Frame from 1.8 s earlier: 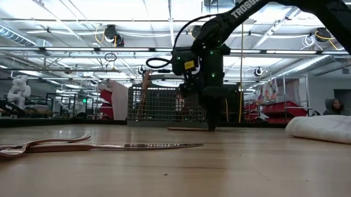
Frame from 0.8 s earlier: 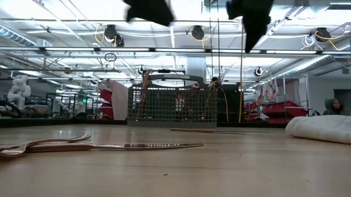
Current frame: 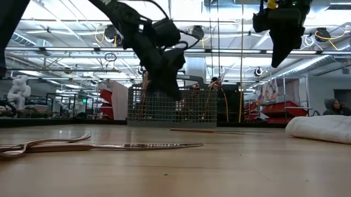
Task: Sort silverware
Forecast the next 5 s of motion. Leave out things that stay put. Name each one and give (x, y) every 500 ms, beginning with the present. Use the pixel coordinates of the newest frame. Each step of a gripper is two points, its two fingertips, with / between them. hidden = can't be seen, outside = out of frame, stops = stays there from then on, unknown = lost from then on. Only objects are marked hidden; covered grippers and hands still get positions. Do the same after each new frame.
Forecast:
robot's left gripper: (181, 99)/(181, 99) (177, 116)/(177, 116) (172, 128)/(172, 128) (166, 130)/(166, 130) (160, 138)/(160, 138) (162, 138)/(162, 138) (164, 137)/(164, 137) stops
robot's right gripper: (273, 67)/(273, 67) (262, 64)/(262, 64) (258, 62)/(259, 63) (260, 73)/(260, 75) (239, 100)/(251, 108) (256, 113)/(271, 120) (254, 118)/(272, 126) (250, 132)/(269, 139) (250, 133)/(269, 140) (257, 137)/(276, 142) (254, 136)/(273, 142)

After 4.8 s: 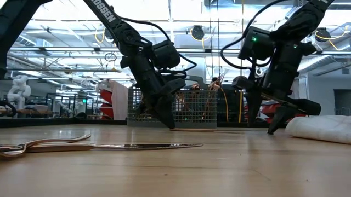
copper table knife: (216, 131) (217, 131) (219, 131) (220, 131) (221, 131) (222, 131) (225, 130) (225, 125) (217, 119) (210, 115) (204, 114)
robot's left gripper: (166, 137)/(166, 137) (168, 136)/(168, 136) (168, 138)/(168, 138) (171, 137)/(171, 137) (172, 136)/(172, 136) (174, 135)/(174, 135) (184, 103)/(186, 101) (183, 87)/(185, 84) (182, 87)/(184, 85) (181, 88)/(180, 85) (186, 102)/(185, 99)
robot's right gripper: (257, 137)/(275, 142) (249, 134)/(266, 140) (255, 137)/(271, 142) (254, 136)/(265, 141) (266, 143)/(273, 146) (270, 145)/(270, 145) (265, 142)/(265, 142) (259, 129)/(259, 129) (244, 111)/(244, 111) (243, 108)/(243, 108) (241, 105)/(241, 105)

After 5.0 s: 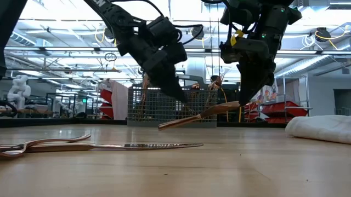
copper table knife: (204, 114) (200, 114) (196, 114) (181, 117) (166, 99) (155, 68) (138, 56) (140, 76) (143, 91) (143, 95) (143, 96)
robot's left gripper: (186, 102)/(185, 99) (200, 113)/(199, 111) (207, 115)/(206, 115) (193, 123)/(193, 123) (188, 95)/(188, 95) (175, 26)/(175, 25) (144, 44)/(144, 44) (147, 62)/(147, 62) (148, 80)/(149, 80) (146, 77)/(148, 77) (136, 59)/(138, 59)
robot's right gripper: (241, 105)/(241, 105) (234, 102)/(234, 102) (234, 102)/(234, 102) (233, 100)/(235, 103) (256, 104)/(259, 104) (254, 110)/(259, 110) (250, 109)/(255, 110) (241, 106)/(248, 108) (241, 106)/(248, 108) (238, 105)/(244, 107) (233, 101)/(238, 104)

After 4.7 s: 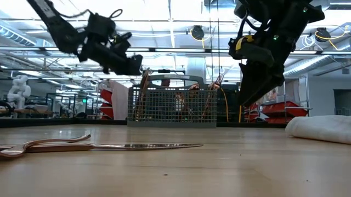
copper table knife: (100, 147) (100, 147) (100, 147) (100, 147) (103, 147) (110, 148) (125, 145) (154, 140) (174, 136) (179, 135) (179, 135)
copper fork: (33, 145) (33, 145) (33, 145) (33, 145) (35, 145) (40, 144) (68, 141) (124, 134) (152, 131) stops
robot's left gripper: (141, 73)/(142, 73) (134, 50)/(135, 48) (116, 31)/(115, 27) (93, 39)/(92, 34) (89, 42)/(88, 38) (89, 45)/(88, 41) (89, 45)/(88, 41) (91, 46)/(90, 42) (90, 49)/(89, 45) (88, 52)/(87, 48) (88, 54)/(87, 51)
robot's right gripper: (238, 105)/(244, 107) (226, 88)/(227, 96) (170, 80)/(167, 86) (113, 139)/(114, 135) (86, 175)/(94, 162) outside (121, 176)/(121, 176) (155, 157)/(155, 157) (177, 129)/(177, 129) (184, 125)/(183, 124) (167, 122)/(167, 121)

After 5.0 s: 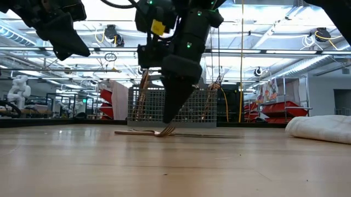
copper table knife: (179, 135) (178, 135) (177, 135) (183, 134) (185, 133) (185, 133) (186, 133) (190, 134) (192, 134) stops
copper fork: (154, 132) (155, 132) (153, 132) (166, 130) (170, 130) (167, 130) (166, 131) (166, 124) (171, 101) (192, 70) (204, 55)
robot's left gripper: (88, 54)/(87, 51) (86, 57)/(85, 55) (85, 58)/(84, 55) (85, 58)/(84, 55) (84, 58)/(83, 56) (82, 61)/(81, 59) (83, 61)/(82, 59) (83, 61)/(83, 59) (84, 61)/(83, 59) (83, 63)/(82, 60) (82, 64)/(81, 62)
robot's right gripper: (167, 122)/(167, 121) (170, 146)/(171, 143) (179, 159)/(179, 158) (180, 139)/(180, 139) (186, 123)/(186, 123) (166, 116)/(169, 116) (161, 123)/(167, 124) (172, 136)/(172, 136) (170, 100)/(170, 100) (200, 69)/(200, 69) (215, 48)/(214, 48)

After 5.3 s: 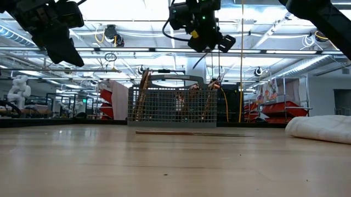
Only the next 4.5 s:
copper fork: (205, 55) (207, 68) (208, 82) (210, 95) (210, 100) stops
robot's left gripper: (82, 64)/(81, 62) (82, 66)/(81, 63) (77, 82)/(76, 81) (79, 82)/(79, 81) (79, 82)/(79, 81) (82, 78)/(82, 76) (92, 58)/(92, 55) (91, 61)/(90, 57) stops
robot's right gripper: (213, 48)/(213, 48) (218, 58)/(218, 58) (230, 75)/(230, 75) (221, 78)/(221, 78) (224, 80)/(216, 78) (228, 64)/(221, 59) (216, 65)/(213, 68) (196, 111)/(192, 114) (185, 154)/(186, 150) (187, 153)/(187, 153)

